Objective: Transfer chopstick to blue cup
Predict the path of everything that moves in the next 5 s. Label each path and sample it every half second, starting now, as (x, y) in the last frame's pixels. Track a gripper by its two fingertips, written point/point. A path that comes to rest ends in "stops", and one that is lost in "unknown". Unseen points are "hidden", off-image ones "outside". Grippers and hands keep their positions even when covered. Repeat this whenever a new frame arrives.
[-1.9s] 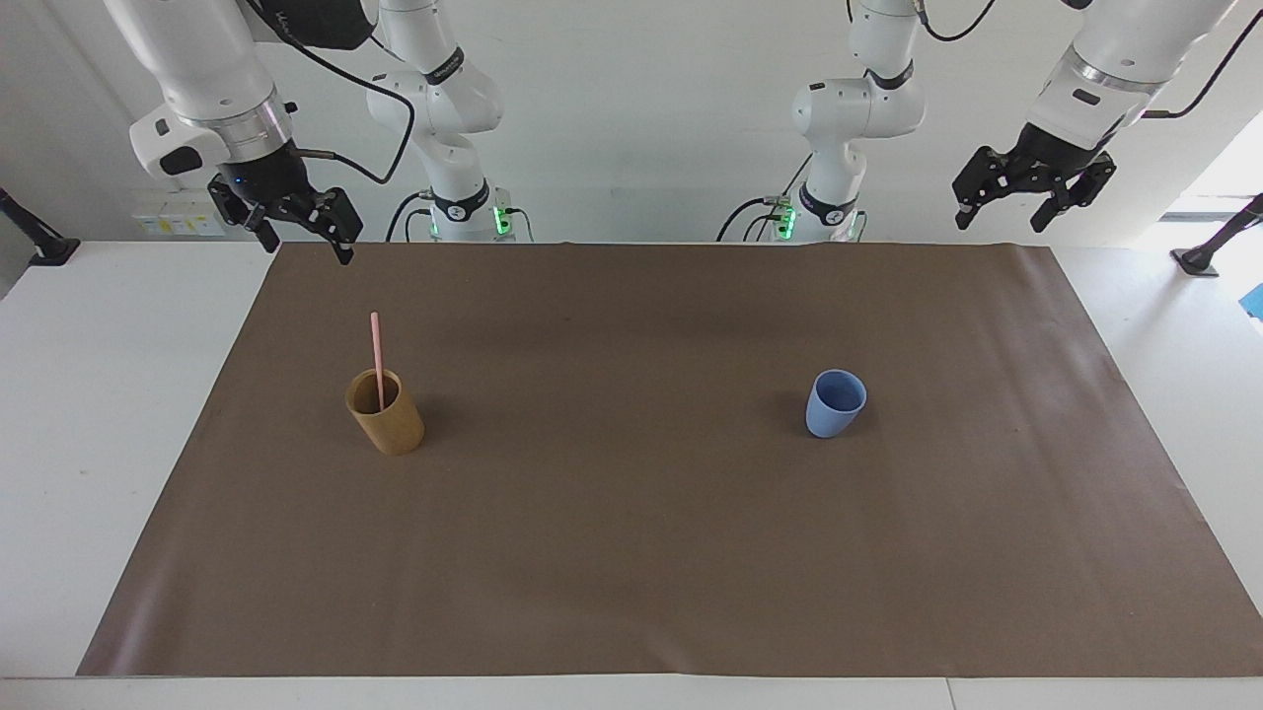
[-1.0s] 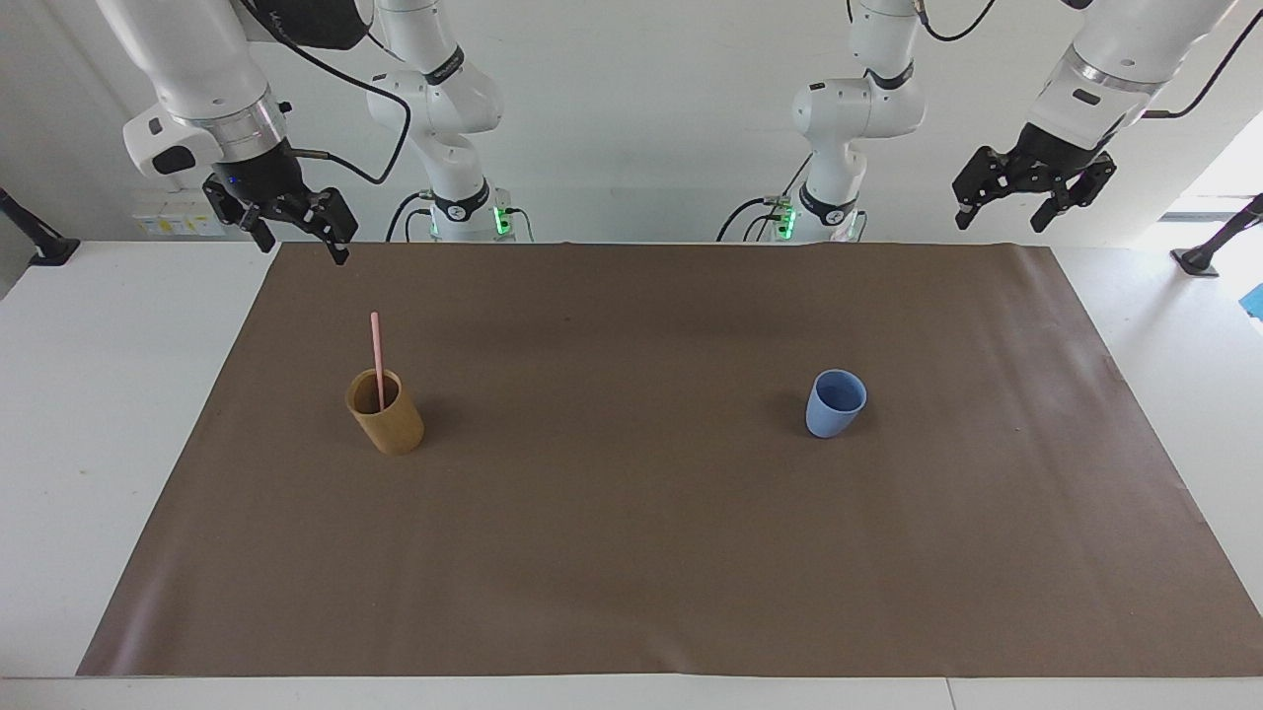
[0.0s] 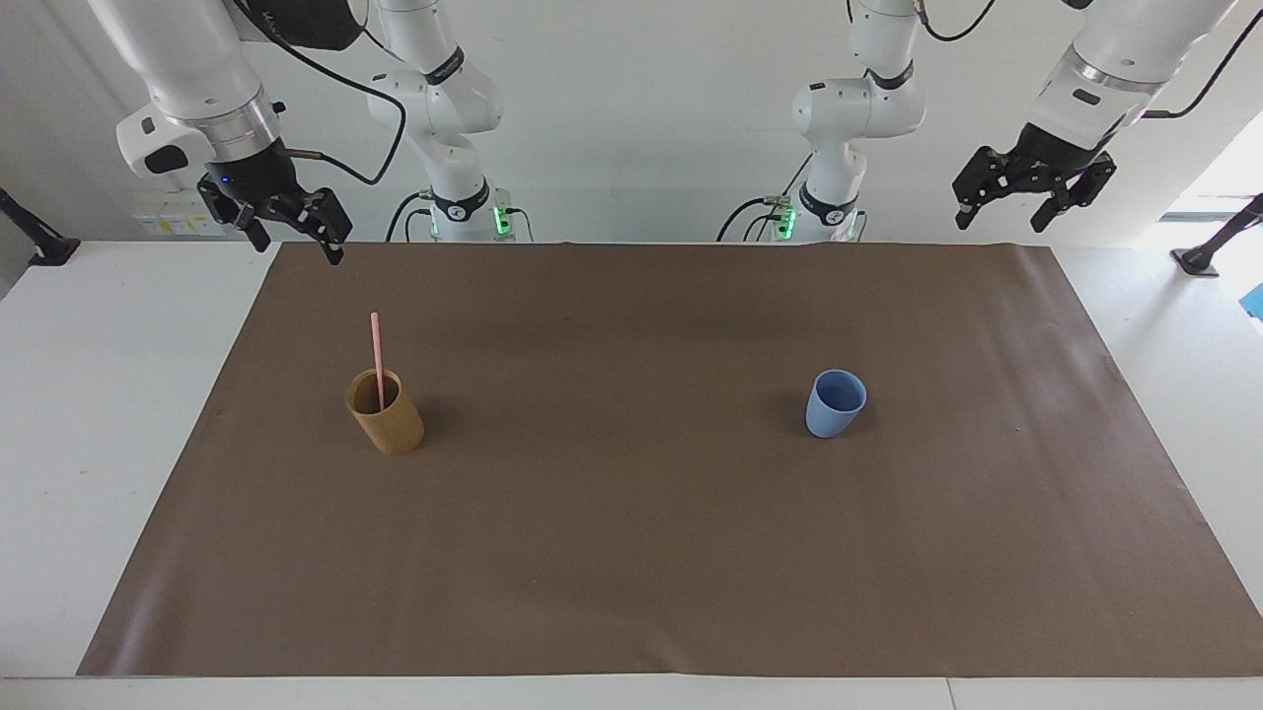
blue cup: (835, 402) (835, 402) (835, 402) (835, 402) (835, 402) (835, 402) (835, 402) (835, 402) (833, 400) (819, 394) (727, 378)
robot's left gripper: (967, 223)/(1037, 225) (967, 223)/(1037, 225) (961, 223)/(1032, 225) (937, 234)/(1009, 239) (895, 340)/(958, 344) (863, 400)/(919, 398) (838, 401)/(892, 400) (840, 396)/(889, 395) (858, 397)/(861, 397) (855, 386)/(858, 386) (744, 371)/(747, 371)

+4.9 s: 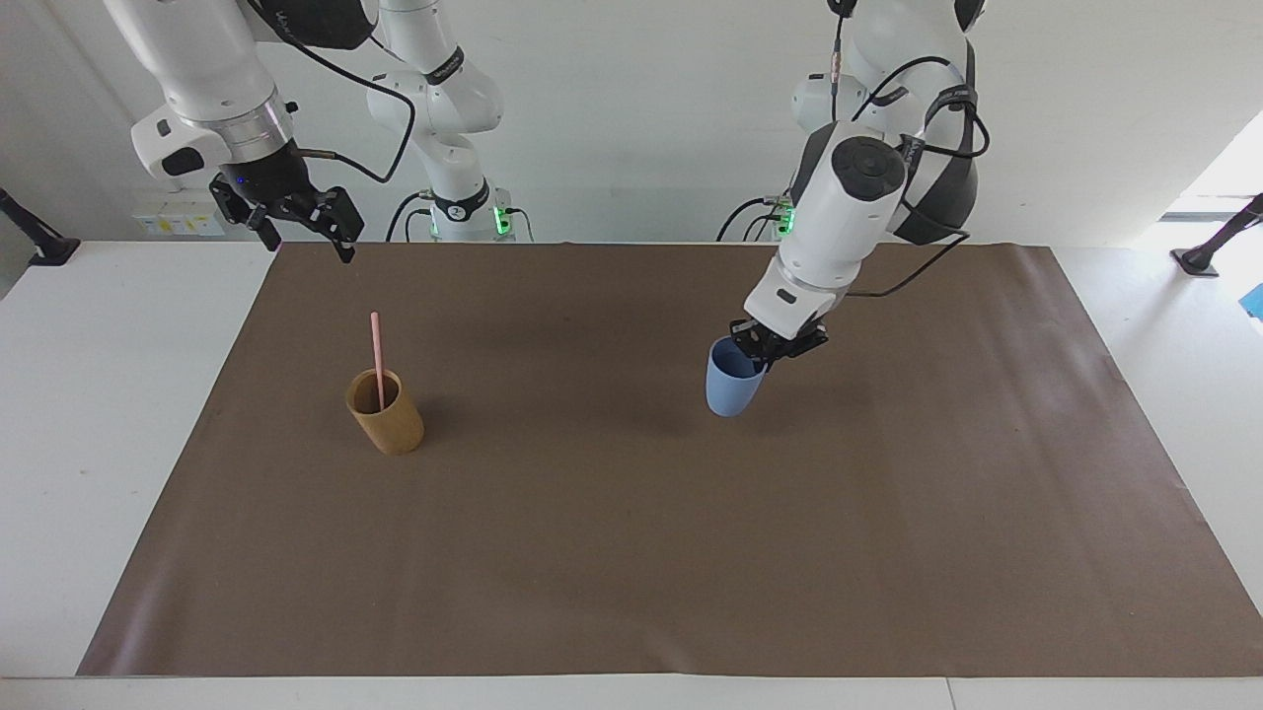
blue cup: (734, 377) (689, 387) (650, 397) stops
pink chopstick: (379, 379) (379, 379) (379, 379) (379, 379) (379, 379) (379, 379) (379, 379) (378, 380) (380, 381) (370, 371) (362, 337)
robot's left gripper: (759, 370)/(762, 370) (684, 382)/(687, 383) (670, 395)/(673, 395) (666, 398)/(671, 399) (679, 403)/(730, 404) (810, 388)/(877, 394) (890, 324)/(961, 333) (930, 241)/(1005, 249) (947, 231)/(1020, 237) (945, 215)/(1018, 223) (945, 214)/(1018, 223)
robot's right gripper: (277, 245)/(346, 256) (279, 244)/(348, 255) (278, 244)/(347, 255) (278, 244)/(346, 255) (280, 274)/(349, 284) (302, 316)/(368, 319) (325, 327)/(383, 327) (351, 328)/(382, 327) (372, 328)/(378, 328) (352, 311)/(359, 311) (343, 265)/(349, 265)

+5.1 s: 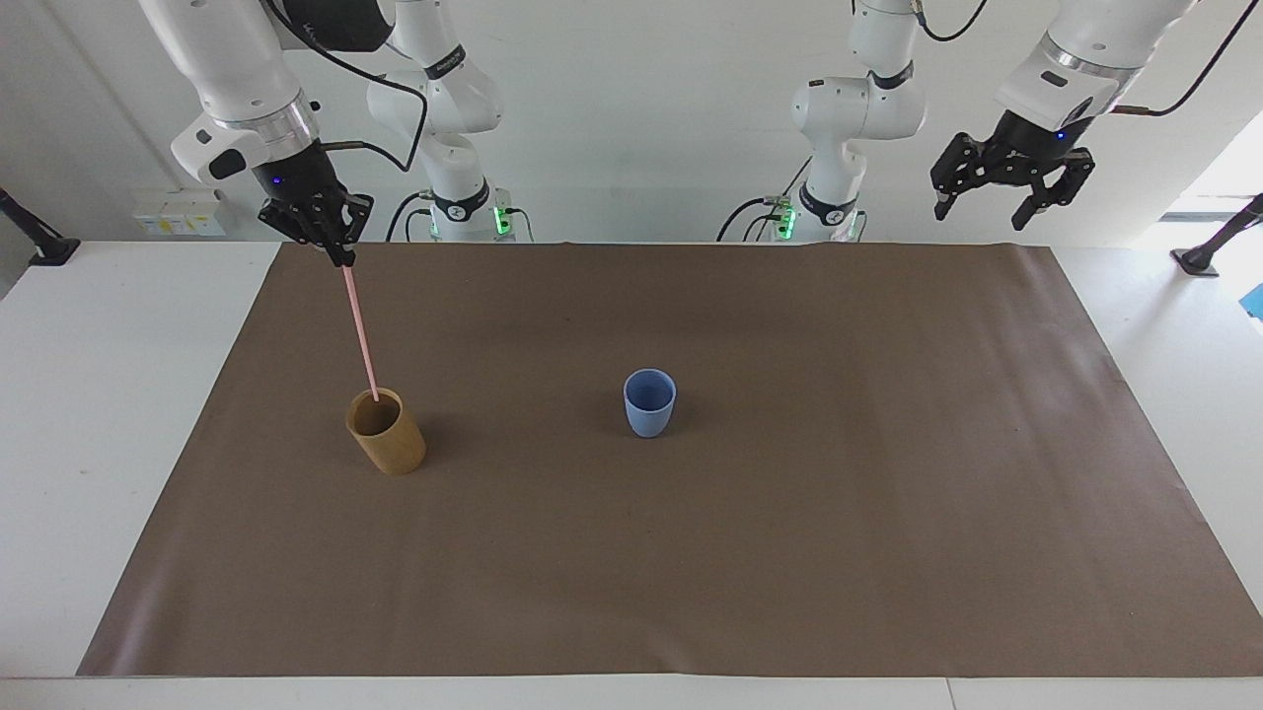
pink chopstick: (361, 331) (454, 315) (567, 317) (635, 337) (641, 346) (638, 358) stops
robot's right gripper: (342, 259)/(348, 259) (440, 244)/(445, 245) (568, 254)/(572, 255) (627, 278)/(631, 281) (634, 286)/(637, 289) (630, 304)/(634, 307) (632, 309)/(643, 318) (585, 289)/(612, 302) (462, 272)/(521, 284) (397, 276)/(464, 282) (388, 277)/(455, 283)

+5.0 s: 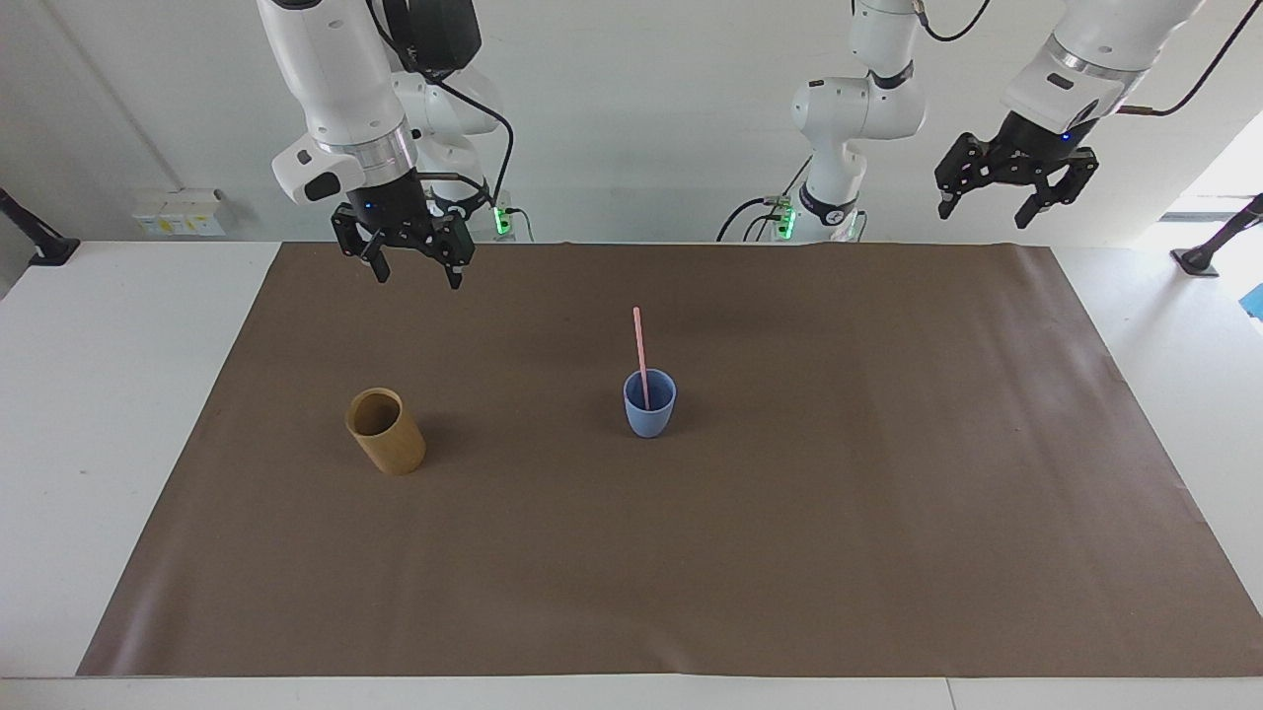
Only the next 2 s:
robot's right gripper: (388, 277)/(455, 283) (381, 278)/(447, 284) (313, 281)/(380, 287) (308, 283)/(377, 286) (301, 275)/(370, 279)

